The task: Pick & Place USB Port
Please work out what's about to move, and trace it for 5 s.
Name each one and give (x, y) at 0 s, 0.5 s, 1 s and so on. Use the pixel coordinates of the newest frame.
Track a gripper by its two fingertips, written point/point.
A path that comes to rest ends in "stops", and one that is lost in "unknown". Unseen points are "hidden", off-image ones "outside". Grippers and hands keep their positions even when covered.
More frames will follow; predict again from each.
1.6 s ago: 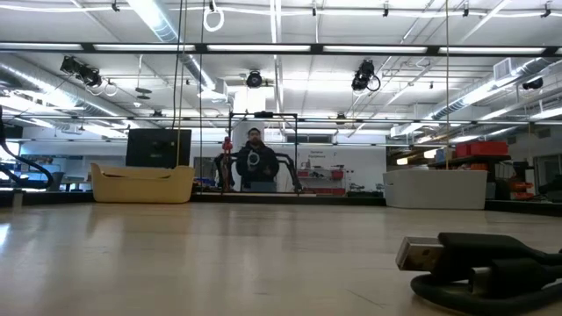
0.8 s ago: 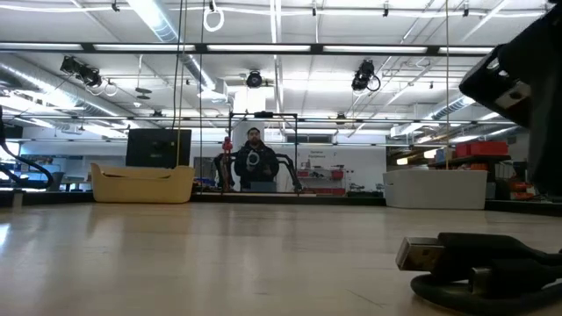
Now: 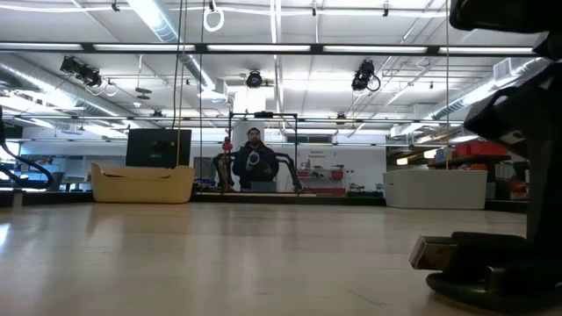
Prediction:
black coiled USB cable: (499, 271) (472, 203) (446, 135) (420, 68) (420, 104) (426, 129) hidden hidden hidden hidden hidden
robot's left gripper: outside outside outside outside outside outside outside outside outside (277, 23)/(280, 16) (223, 46)/(224, 37)
robot's right gripper: outside/(548, 255) outside/(545, 292) (481, 116)/(480, 116) (403, 77)/(403, 77) (410, 118)/(410, 118) (428, 129)/(428, 129) (423, 146)/(423, 146) (419, 161)/(420, 161) (407, 160)/(416, 159) (353, 53)/(351, 65) outside

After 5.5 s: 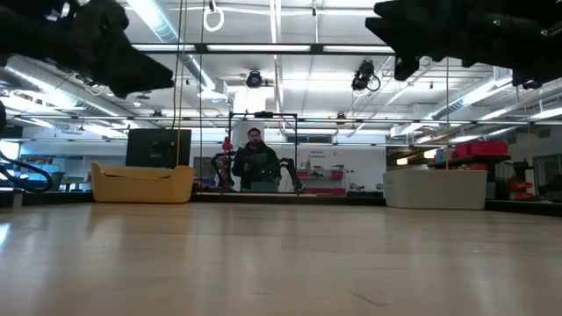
robot's left gripper: (176, 81)/(175, 73) (160, 117)/(158, 109) (159, 117)/(157, 111) (154, 130)/(150, 127) (154, 129)/(150, 126) (153, 87)/(149, 78) (152, 76)/(148, 65) (152, 77)/(148, 66) (152, 77)/(148, 66) (153, 78)/(150, 68) (154, 81)/(152, 70)
robot's right gripper: (376, 10)/(368, 22) (350, 92)/(349, 100) (402, 83)/(398, 92) (400, 102)/(397, 111) (402, 95)/(398, 104) (429, 13)/(423, 28) outside outside (436, 65)/(435, 75) (433, 93)/(431, 101) (464, 82)/(455, 91)

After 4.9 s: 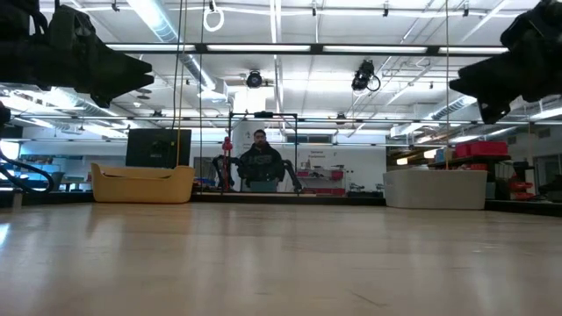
robot's right gripper: (458, 74)/(450, 85) (468, 82)/(458, 92) (445, 91)/(440, 100) (432, 101)/(430, 108) (469, 11)/(455, 24) (461, 50)/(450, 60) (467, 64)/(454, 74) stops

